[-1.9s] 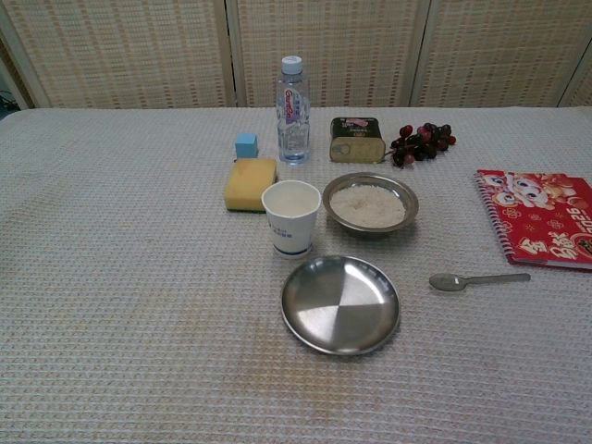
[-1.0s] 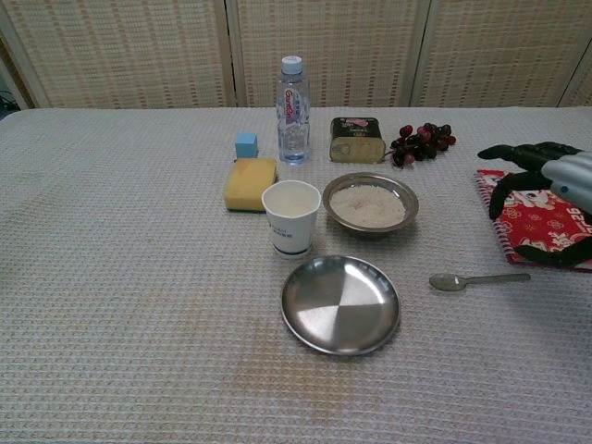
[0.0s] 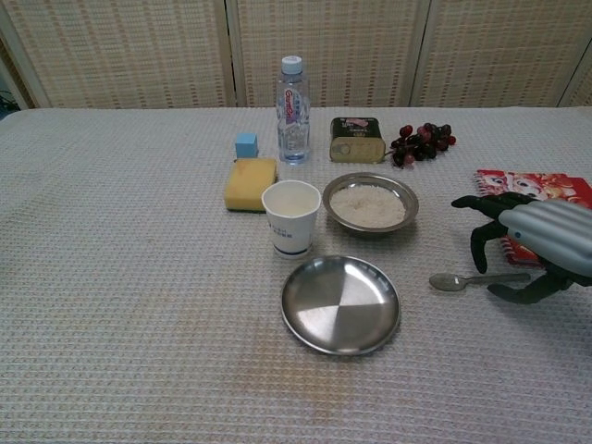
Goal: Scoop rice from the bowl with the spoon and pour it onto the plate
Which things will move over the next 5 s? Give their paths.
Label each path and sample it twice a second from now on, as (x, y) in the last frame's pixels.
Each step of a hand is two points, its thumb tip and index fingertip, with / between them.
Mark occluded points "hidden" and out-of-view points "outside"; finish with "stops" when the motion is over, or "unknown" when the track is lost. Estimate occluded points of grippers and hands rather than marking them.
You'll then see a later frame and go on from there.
translucent plastic spoon: (475, 280) (475, 280) (474, 279) (475, 279) (476, 276) (472, 270) (472, 271) (482, 224) (460, 160) (407, 163) (392, 189)
right robot hand: (490, 288)/(483, 270) (483, 286)/(473, 270) (480, 285)/(474, 272) (481, 287)/(475, 274) (479, 280)/(476, 270) (475, 276)/(475, 265) (479, 276)/(477, 265) (490, 228)/(487, 217) (470, 163)/(465, 153) (416, 164)/(406, 158) (402, 191)/(395, 182)

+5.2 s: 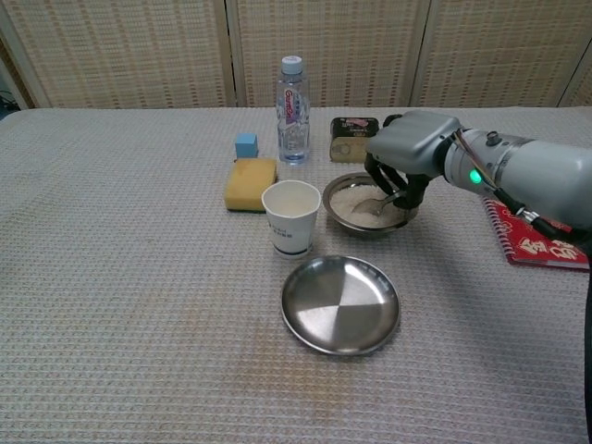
translucent plastic spoon: (387, 200) (389, 199) (398, 199) (389, 174) (349, 159) (319, 163) (313, 167) (310, 154) (356, 200) (357, 263) (333, 290)
right robot hand: (396, 202)/(390, 192) (395, 203)/(391, 194) (402, 202)/(400, 194) (393, 177)/(391, 168) (354, 162)/(352, 153) (327, 166)/(322, 156) (324, 166)/(317, 158) (322, 154)/(313, 145) (365, 206)/(362, 192) (368, 269)/(365, 255) (355, 293)/(334, 261)

